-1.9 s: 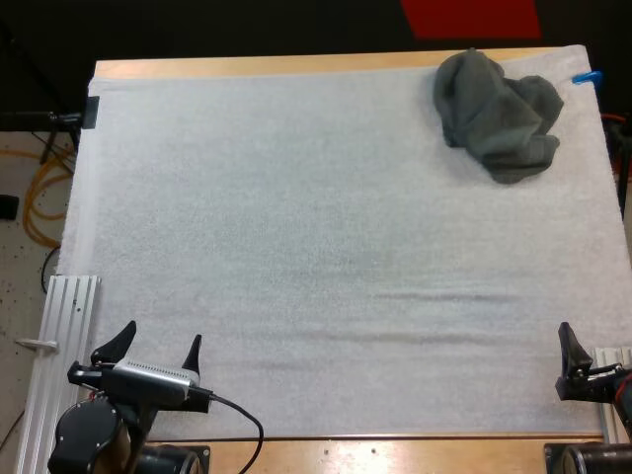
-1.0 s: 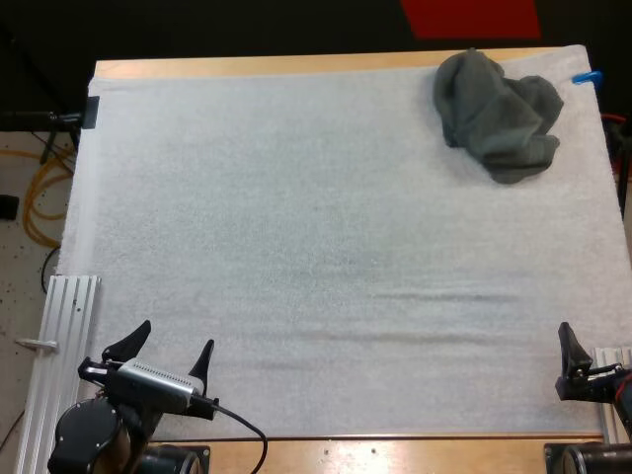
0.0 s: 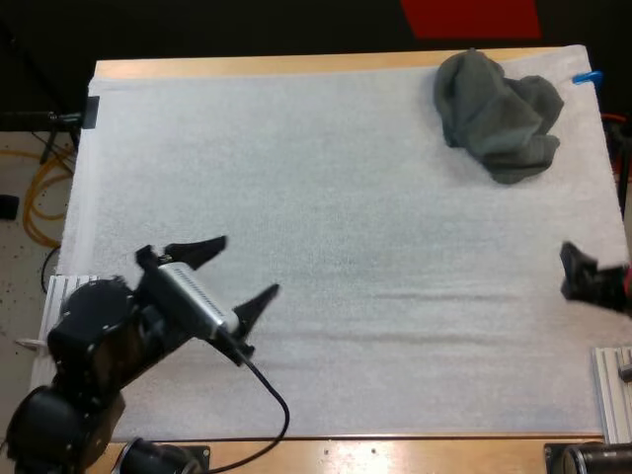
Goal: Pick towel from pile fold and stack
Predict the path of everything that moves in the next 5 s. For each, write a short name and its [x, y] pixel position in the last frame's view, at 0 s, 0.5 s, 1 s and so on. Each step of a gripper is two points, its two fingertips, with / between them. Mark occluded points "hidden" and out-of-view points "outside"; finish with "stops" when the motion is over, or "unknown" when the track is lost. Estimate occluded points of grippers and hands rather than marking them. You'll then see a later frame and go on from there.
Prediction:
dark grey towel: [497, 117] [497, 117] [497, 117] [491, 129] [460, 190] [429, 251] [407, 284] [396, 275] [392, 272] stops
robot's left gripper: [233, 247]/[278, 286] [259, 236]/[301, 276] [259, 232]/[301, 273] [259, 232]/[301, 272] [258, 231]/[301, 271] [241, 268]/[283, 309] [228, 284]/[272, 322] [224, 282]/[270, 319] stops
robot's right gripper: [565, 251]/outside [523, 165]/[586, 156] [501, 135]/[553, 145] [513, 145]/[519, 148] [541, 58]/[543, 58] [474, 177]/[476, 176] [402, 219]/[404, 217] [378, 179]/[421, 154] [361, 300]/[386, 272] [354, 342]/[378, 318] [355, 353]/[375, 334]

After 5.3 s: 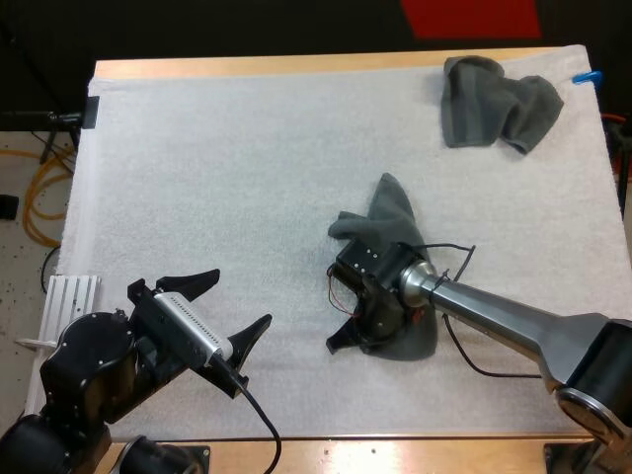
dark grey towel: [392, 272] [383, 253] [478, 212] [446, 257] [414, 290] [395, 298] [394, 298] [394, 298] [394, 298] [394, 298] [399, 305]
robot's left gripper: [221, 281]/[267, 317] [221, 281]/[267, 317] [221, 281]/[267, 317] [221, 281]/[267, 317] [221, 281]/[267, 317] [221, 281]/[267, 317] [221, 281]/[267, 317] [202, 301]/[252, 329] [207, 316]/[256, 340] [208, 315]/[256, 339] [215, 317]/[263, 341]
robot's right gripper: [366, 341]/[368, 340] [394, 254]/[394, 254] [545, 173]/[546, 173] [423, 236]/[424, 236] [309, 295]/[309, 294] [284, 304]/[308, 276] [385, 299]/[419, 267] [443, 353]/[482, 334] [442, 344]/[477, 347] [415, 341]/[444, 346] [440, 352]/[442, 352]

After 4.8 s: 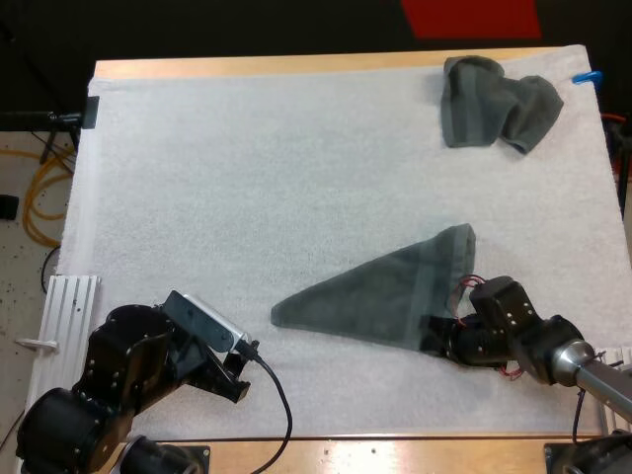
dark grey towel: [394, 298] [407, 314] [417, 320] [415, 319] [406, 317] [397, 314] [384, 308] [365, 298] [351, 286] stops
robot's left gripper: [208, 315]/[256, 339] [256, 325]/[297, 341] [295, 324]/[333, 329] [332, 354]/[360, 353] [349, 350]/[349, 350] [346, 312]/[346, 312] [324, 339]/[324, 339] [323, 287]/[323, 287] [308, 236]/[309, 236] [298, 201]/[318, 202] [267, 203]/[290, 213]
robot's right gripper: [429, 344]/[434, 345] [462, 364]/[464, 364] [469, 373]/[471, 372] [469, 373]/[471, 373] [468, 331]/[470, 330] [479, 262]/[481, 261] [465, 338]/[467, 337] [444, 283]/[446, 282] [433, 234]/[438, 234] [403, 178]/[435, 168] [432, 184]/[466, 166]

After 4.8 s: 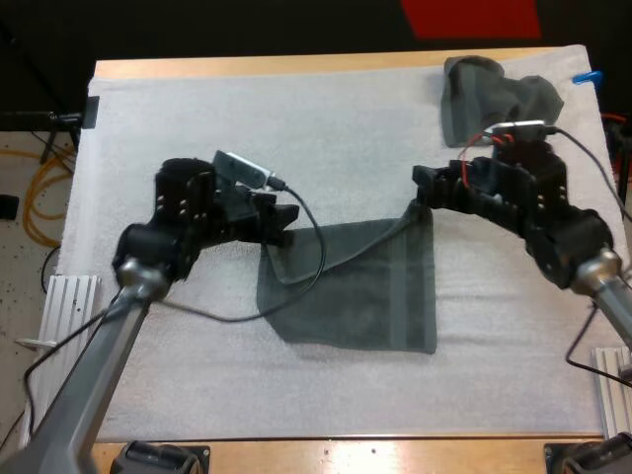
dark grey towel: [350, 286] [350, 286] [350, 286] [350, 286] [349, 285] [349, 280] [349, 275] stops
robot's left gripper: [282, 196]/[304, 203] [239, 239]/[276, 259] [235, 269]/[272, 287] [237, 271]/[274, 289] [237, 271]/[274, 289] [237, 271]/[274, 289] [237, 271]/[274, 289] [237, 271]/[274, 289] [236, 275]/[273, 293] [236, 280]/[273, 298] [236, 280]/[273, 298]
robot's right gripper: [420, 175]/[455, 158] [430, 232]/[432, 230] [381, 252]/[381, 252] [368, 257]/[368, 257] [361, 255]/[361, 255] [341, 210]/[341, 210] [326, 157]/[326, 157] [350, 131]/[376, 114] [446, 219]/[489, 196] [469, 311]/[509, 299] [433, 335]/[463, 336]

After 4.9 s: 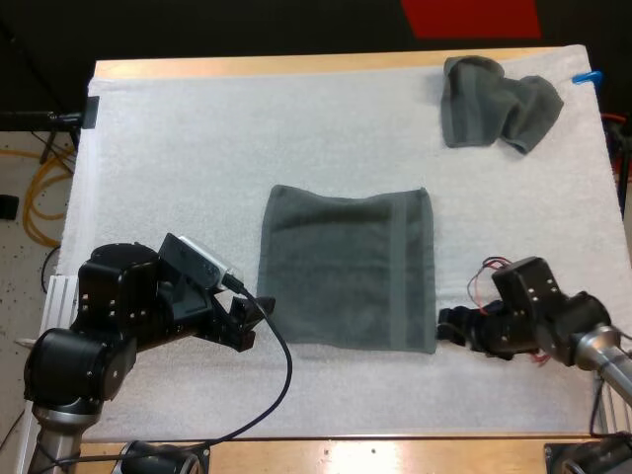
dark grey towel: [349, 271] [350, 269] [352, 268] [355, 268] [361, 270] [361, 270] [361, 270] [362, 274] [362, 282] [360, 280] [359, 270]
robot's left gripper: [236, 280]/[273, 298] [236, 280]/[273, 298] [238, 288]/[274, 305] [260, 299]/[294, 317] [285, 312]/[322, 322] [307, 327]/[340, 334] [322, 335]/[353, 340] [322, 333]/[343, 336] [317, 348]/[317, 348] [308, 337]/[308, 337] [301, 290]/[301, 290]
robot's right gripper: [442, 335]/[474, 335] [419, 342]/[447, 347] [424, 335]/[427, 336] [462, 320]/[464, 319] [464, 320]/[467, 320] [463, 321]/[465, 321] [462, 322]/[465, 322] [462, 322]/[465, 322] [445, 328]/[448, 328] [445, 328]/[447, 328] [436, 280]/[437, 280]

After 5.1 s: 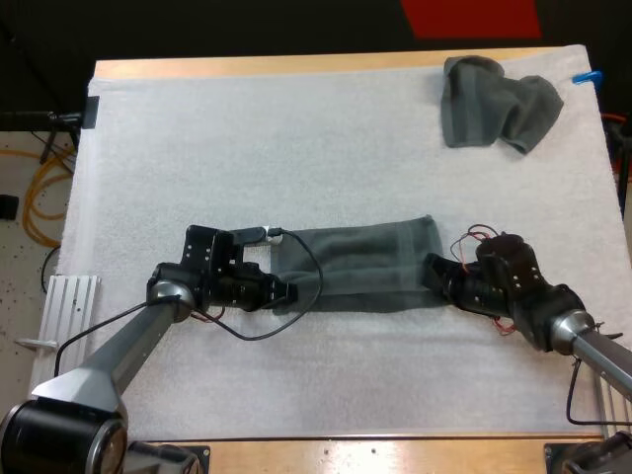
dark grey towel: [359, 268] [360, 267] [360, 267] [360, 267] [360, 267] [359, 268] [378, 265] [396, 265] [408, 264] [401, 263] [402, 263]
robot's left gripper: [301, 287]/[301, 287] [296, 260]/[313, 258] [271, 224]/[298, 230] [235, 251]/[273, 264] [233, 267]/[272, 277] [237, 268]/[274, 279] [237, 268]/[274, 279] [237, 269]/[274, 279] [239, 270]/[276, 281] stops
robot's right gripper: [433, 278]/[435, 278] [408, 238]/[441, 240] [416, 222]/[458, 208] [452, 254]/[498, 238] [438, 256]/[473, 252] [426, 261]/[441, 262] [457, 255]/[459, 254] [515, 245]/[516, 244] [408, 256]/[409, 256] [382, 243]/[390, 244] [365, 240]/[393, 236]

